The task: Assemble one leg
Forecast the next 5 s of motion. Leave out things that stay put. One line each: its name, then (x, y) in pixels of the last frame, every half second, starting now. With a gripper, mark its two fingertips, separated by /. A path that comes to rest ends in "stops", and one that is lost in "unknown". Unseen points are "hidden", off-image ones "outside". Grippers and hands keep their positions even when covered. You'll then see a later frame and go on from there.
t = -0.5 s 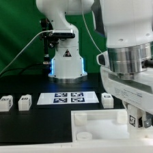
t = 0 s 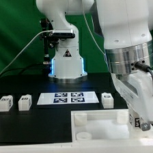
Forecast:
white square tabletop: (112, 128) (112, 128) (112, 128) (112, 128) (112, 127) (112, 126) (112, 125) (112, 126) (111, 127) stops
gripper: (138, 120)/(143, 126) (128, 120)/outside (125, 123)/outside (130, 122)/(151, 122) (133, 121)/(144, 125) (138, 120)/(141, 126) (138, 119)/(139, 127) (143, 109)/(149, 122) (146, 98)/(152, 109) (146, 99)/outside (145, 99)/(152, 110)

